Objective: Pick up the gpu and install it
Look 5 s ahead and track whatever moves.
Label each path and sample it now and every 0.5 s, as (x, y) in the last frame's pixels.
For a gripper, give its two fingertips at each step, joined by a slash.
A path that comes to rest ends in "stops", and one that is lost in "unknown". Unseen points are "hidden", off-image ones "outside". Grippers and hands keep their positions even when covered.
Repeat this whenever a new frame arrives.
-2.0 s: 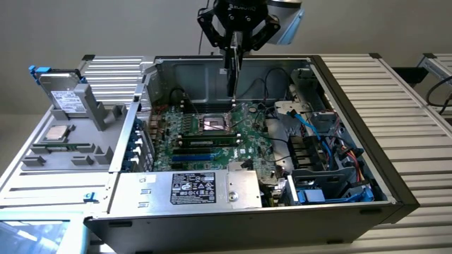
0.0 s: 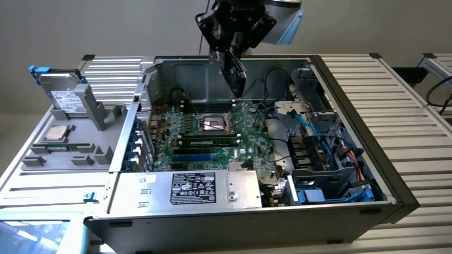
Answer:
gripper: (233, 65)/(224, 66) (233, 65)/(224, 67) (232, 66)/(224, 68) (232, 66)/(224, 69) (232, 66)/(225, 69) (233, 66)/(226, 70) (234, 67)/(228, 71) (234, 67)/(229, 71) stops

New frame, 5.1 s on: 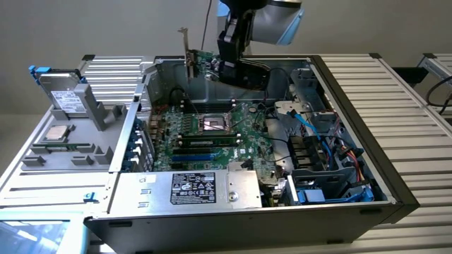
graphics card: (230, 71) (230, 71) (230, 73) (231, 74) (231, 76) (230, 77) (229, 77) (227, 78) (222, 78) (217, 81) (212, 84)
gripper: (234, 69)/(231, 75) (235, 70)/(233, 76) (236, 71)/(235, 77) (237, 73)/(237, 78) (237, 75)/(238, 80) (237, 75)/(238, 81) (237, 75)/(238, 81) (233, 76)/(234, 81) (227, 77)/(228, 82) (225, 79)/(225, 85) (218, 82)/(218, 88)

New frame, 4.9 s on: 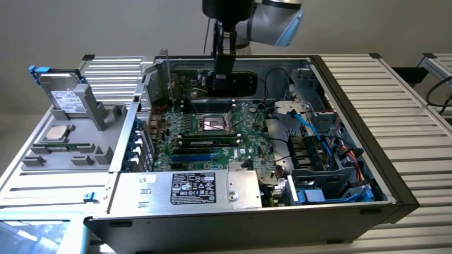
graphics card: (213, 83) (204, 85) (197, 88) (195, 92) (194, 96) (193, 100) (193, 105) (192, 110) (192, 115) (191, 121) (190, 126)
gripper: (219, 82)/(220, 87) (212, 85)/(212, 91) (203, 87)/(203, 92) (202, 91)/(202, 96) (201, 95)/(201, 101) (201, 99)/(201, 105) (201, 104)/(200, 110) (200, 108)/(200, 114) (199, 114)/(198, 120) (198, 120)/(198, 126) (199, 125)/(198, 131)

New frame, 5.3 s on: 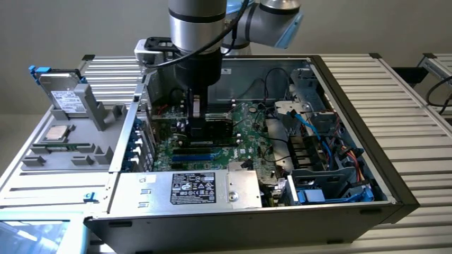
graphics card: (190, 130) (190, 133) (189, 136) (189, 139) (188, 142) (187, 142) (186, 143) (185, 143) stops
gripper: (199, 128)/(199, 134) (199, 131)/(199, 138) (199, 135)/(199, 142) (200, 138)/(199, 145) (199, 140)/(199, 147) (197, 141)/(196, 147) (196, 141)/(196, 147) (196, 141)/(196, 148) stops

